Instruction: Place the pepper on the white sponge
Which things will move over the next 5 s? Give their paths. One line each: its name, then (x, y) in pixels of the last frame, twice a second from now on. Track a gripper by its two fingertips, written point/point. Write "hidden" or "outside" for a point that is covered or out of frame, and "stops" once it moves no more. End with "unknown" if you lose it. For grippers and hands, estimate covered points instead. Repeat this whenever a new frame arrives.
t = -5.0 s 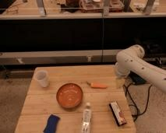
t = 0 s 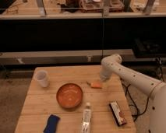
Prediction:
robot's right gripper: (103, 90)/(97, 76) (103, 90)/(98, 77) (103, 91)/(98, 77) (103, 91)/(97, 78) (103, 92)/(97, 78) (103, 92)/(97, 79) (102, 92)/(96, 79) stops

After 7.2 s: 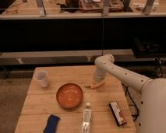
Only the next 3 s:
robot's right gripper: (95, 86)/(94, 83) (95, 85)/(94, 84) (96, 87)/(93, 83) (98, 91)/(92, 79) (99, 92)/(92, 80) (98, 92)/(92, 81) (95, 88)/(93, 85)

